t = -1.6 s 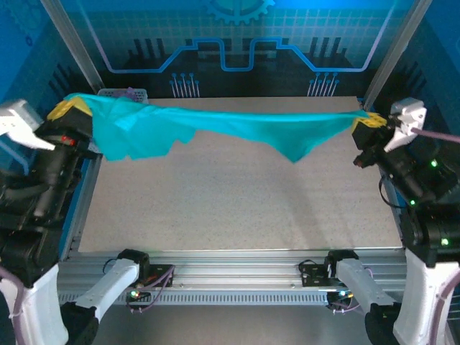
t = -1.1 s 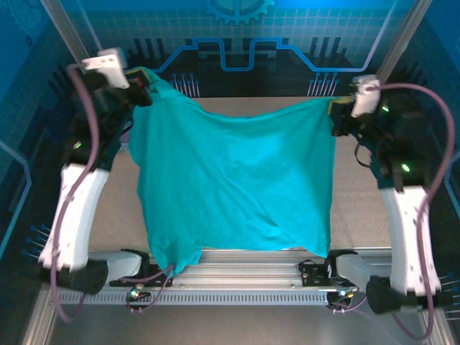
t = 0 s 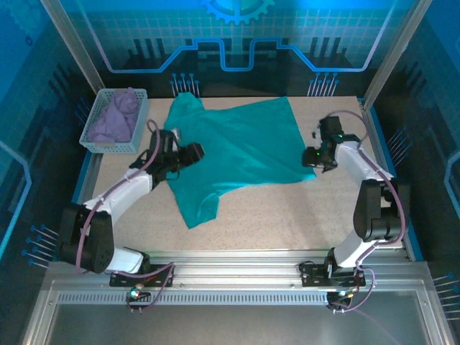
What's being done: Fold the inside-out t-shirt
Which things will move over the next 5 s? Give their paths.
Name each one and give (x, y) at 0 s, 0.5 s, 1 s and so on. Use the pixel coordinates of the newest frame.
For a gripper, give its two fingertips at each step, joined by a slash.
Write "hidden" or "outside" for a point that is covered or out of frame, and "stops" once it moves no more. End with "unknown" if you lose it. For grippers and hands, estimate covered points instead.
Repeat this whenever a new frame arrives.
robot's left gripper: (188, 157)/(200, 151) (187, 203)/(200, 198) (187, 208)/(200, 203) (186, 209)/(200, 203) (184, 209)/(198, 203) (179, 218)/(195, 214) (184, 224)/(189, 224) (183, 221)/(183, 221) (169, 190)/(170, 189) (174, 166)/(174, 166) (167, 162)/(176, 155)
robot's right gripper: (306, 162)/(318, 163) (308, 175)/(315, 177) (314, 170)/(317, 171) (315, 170)/(324, 172) (312, 176)/(319, 177) (314, 175)/(314, 175) (314, 176)/(314, 176) (317, 190)/(317, 190) (321, 175)/(321, 175) (312, 164)/(312, 164) (308, 151)/(316, 153)

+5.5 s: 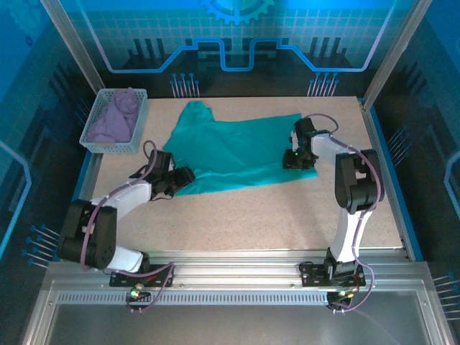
teal t-shirt: (235, 152) (242, 160) (246, 165) (246, 165) (246, 165) (246, 165) (246, 165) (246, 165) (246, 165) (246, 165) (244, 180)
robot's left gripper: (182, 185)/(192, 178) (184, 199)/(194, 192) (185, 199)/(192, 194) (185, 202)/(192, 197) (186, 201)/(193, 196) (187, 201)/(193, 196) (187, 201)/(193, 196) (186, 202)/(192, 197) (181, 189)/(190, 183) (195, 185)/(205, 180) (186, 203)/(196, 197)
robot's right gripper: (287, 167)/(295, 167) (301, 188)/(309, 188) (208, 179)/(217, 173) (204, 186)/(207, 183) (212, 177)/(212, 177) (216, 171)/(217, 171) (224, 167)/(228, 166) (210, 171)/(215, 169) (245, 172)/(252, 171) (298, 188)/(307, 190) (300, 200)/(310, 203)

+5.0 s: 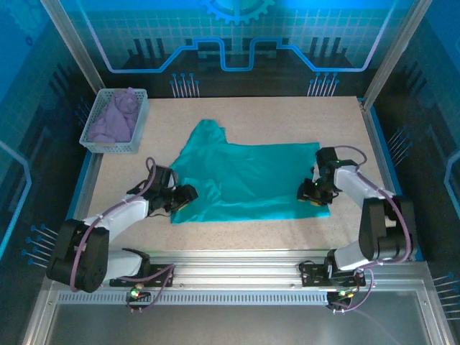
robot's left gripper: (186, 203)/(196, 196) (188, 147)/(199, 140) (190, 132)/(200, 125) (195, 122)/(206, 118) (195, 123)/(203, 120) (200, 128)/(206, 127) (194, 128)/(205, 126) (189, 121)/(200, 119) (193, 129)/(198, 129) (195, 129)/(195, 129) (192, 117)/(192, 117)
robot's right gripper: (300, 199)/(311, 202) (312, 140)/(324, 145) (312, 144)/(319, 146) (315, 145)/(316, 145) (313, 144)/(314, 145) (312, 144)/(313, 144) (311, 144)/(311, 144) (309, 144)/(310, 144) (308, 144)/(309, 144) (308, 141)/(309, 141) (311, 133)/(311, 133)

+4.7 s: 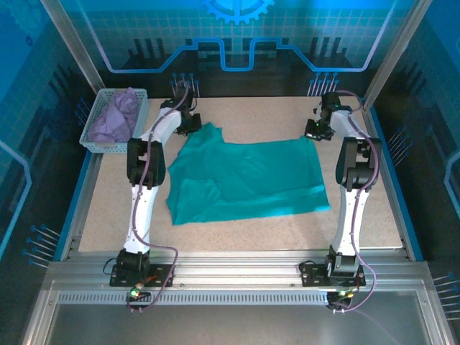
teal t-shirt: (244, 178) (244, 178) (246, 181) (247, 188) stops
robot's left gripper: (194, 130)/(194, 130) (191, 120)/(191, 120) (188, 139)/(188, 139) (184, 163)/(184, 163) (185, 186)/(185, 186) (181, 180)/(193, 175) (199, 173)/(212, 170) (209, 184)/(215, 184) (224, 205)/(233, 205) (209, 202)/(221, 202) (188, 190)/(202, 185)
robot's right gripper: (308, 138)/(308, 138) (312, 135)/(312, 135) (316, 144)/(316, 144) (322, 159)/(322, 159) (318, 172)/(329, 175) (277, 162)/(289, 160) (274, 166)/(285, 165) (272, 166)/(283, 165) (274, 165)/(286, 164) (276, 167)/(288, 165) (241, 179)/(250, 174)

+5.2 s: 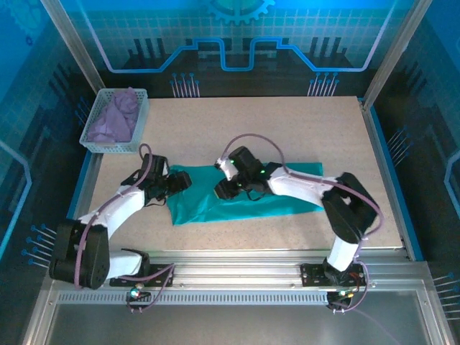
teal t-shirt: (247, 191) (247, 191) (236, 188) (200, 180) (198, 177) (210, 177) (214, 178) (214, 179) (214, 180) (229, 186) (235, 190)
robot's left gripper: (171, 190)/(188, 182) (175, 193)/(192, 187) (193, 188)/(193, 188) (158, 165)/(159, 165) (169, 149)/(170, 149) (226, 169)/(235, 175) (201, 171)/(218, 170) (242, 189)/(255, 187) (198, 166)/(211, 159) (195, 195)/(208, 189) (202, 170)/(219, 165)
robot's right gripper: (217, 191)/(222, 188) (215, 204)/(216, 203) (213, 201)/(217, 199) (251, 174)/(260, 172) (265, 177)/(274, 176) (273, 176)/(282, 175) (277, 177)/(287, 177) (275, 180)/(286, 180) (249, 185)/(258, 182) (238, 190)/(246, 189) (256, 164)/(272, 163)

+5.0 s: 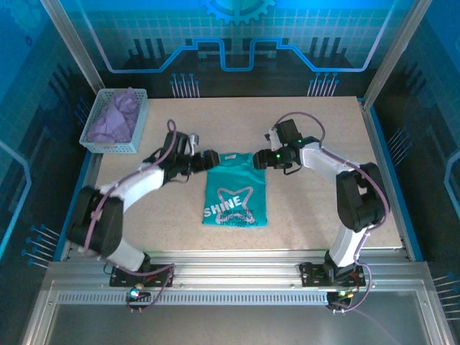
teal t-shirt: (235, 190) (235, 190) (235, 190) (236, 141) (235, 149) (235, 153) (235, 157) (235, 158) (234, 158) (248, 155) (288, 147)
robot's left gripper: (201, 166)/(218, 161) (209, 163)/(222, 160) (220, 165)/(221, 164) (212, 116)/(212, 116) (216, 148)/(216, 148) (220, 160)/(220, 160) (208, 150)/(214, 147) (197, 151)/(209, 144) (204, 152)/(208, 149) (194, 153)/(206, 145) (187, 159)/(198, 151)
robot's right gripper: (256, 164)/(272, 163) (251, 166)/(264, 166) (250, 166)/(251, 166) (254, 113)/(254, 113) (257, 143)/(258, 142) (260, 160)/(261, 160) (253, 151)/(259, 151) (255, 153)/(269, 155) (247, 156)/(258, 158) (259, 152)/(259, 152) (344, 136)/(345, 136)

